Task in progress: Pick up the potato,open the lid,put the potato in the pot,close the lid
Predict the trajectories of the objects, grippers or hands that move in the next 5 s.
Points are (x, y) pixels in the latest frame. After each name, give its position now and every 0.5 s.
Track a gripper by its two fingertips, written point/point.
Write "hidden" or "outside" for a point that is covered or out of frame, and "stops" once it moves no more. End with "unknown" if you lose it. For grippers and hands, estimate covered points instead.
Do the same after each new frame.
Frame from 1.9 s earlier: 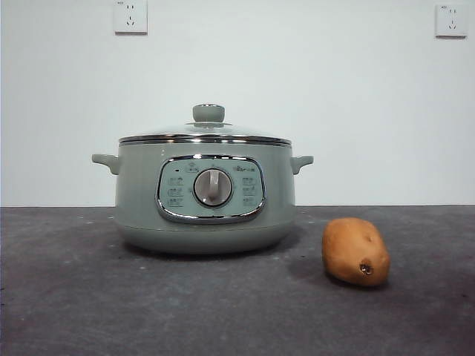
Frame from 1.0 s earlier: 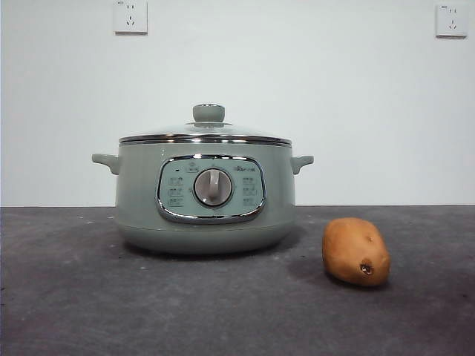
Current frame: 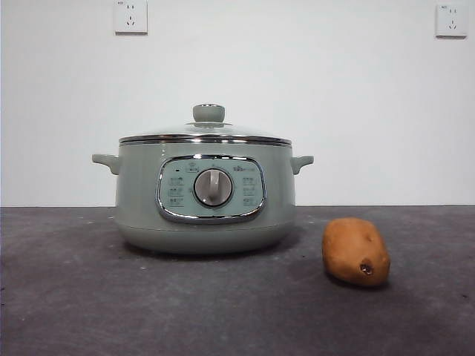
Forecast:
orange-brown potato: (355, 251) (355, 251) (355, 251) (355, 251) (355, 251) (355, 251) (371, 245) (404, 174) (422, 136) (431, 118) (428, 118)
left gripper: outside outside outside (0, 152)/(19, 118) (0, 150)/(22, 116) (0, 150)/(23, 115) (0, 142)/(40, 102) (65, 121)/(124, 80) (144, 116)/(196, 96) (190, 112)/(234, 105) (194, 118)/(234, 114)
right gripper: outside outside (464, 76)/(474, 102) (403, 133)/(472, 154) (334, 178)/(421, 194) (314, 234)/(401, 243) (333, 249)/(403, 248) (366, 178)/(432, 170) (386, 141)/(452, 134) (395, 122)/(461, 116) (392, 122)/(458, 116)

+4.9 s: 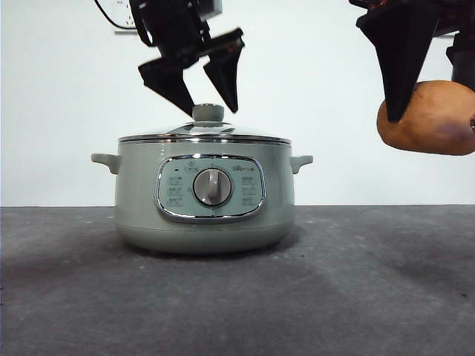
orange-brown potato: (429, 118) (423, 118) (400, 114) (300, 72) (203, 159) hidden hidden hidden hidden hidden hidden
glass pot lid with green knob: (206, 129) (206, 129) (200, 112) (107, 88) (38, 92) (43, 92) (62, 92) (126, 92) (180, 107) (200, 121) (206, 127)
left gripper: (194, 117)/(235, 113) (194, 120)/(224, 120) (187, 98)/(217, 96) (99, 74)/(128, 76) (24, 76)/(55, 79) (30, 76)/(62, 78) (50, 75)/(81, 78) (114, 74)/(146, 75) (167, 90)/(200, 89) (188, 109)/(220, 109) (194, 120)/(225, 120)
right gripper: (393, 122)/(459, 116) (386, 122)/(452, 116) (363, 115)/(434, 111) (274, 68)/(324, 75) (185, 152)/(225, 156) (193, 131)/(236, 136) (213, 87)/(239, 91) (312, 24)/(317, 24) (423, 26)/(430, 26) (455, 48)/(464, 50) (455, 59)/(465, 62)

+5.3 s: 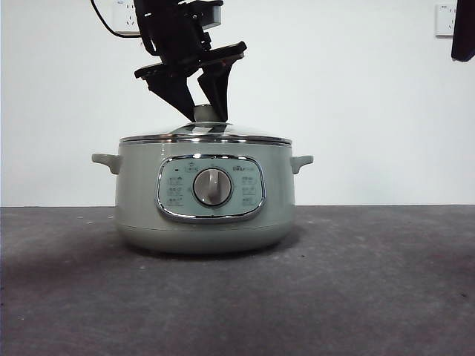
left gripper: (194, 122)/(226, 122) (173, 106)/(224, 100) (132, 60)/(166, 51) (77, 62)/(83, 59) (39, 73)/(48, 71) outside outside outside outside outside outside
right gripper: (454, 59)/(465, 62) (453, 59)/(465, 62) (453, 59)/(465, 62) (453, 59)/(465, 62) (453, 59)/(465, 62) (453, 59)/(465, 62) (453, 59)/(464, 62) (459, 54)/(468, 57) (470, 47)/(474, 49) outside outside

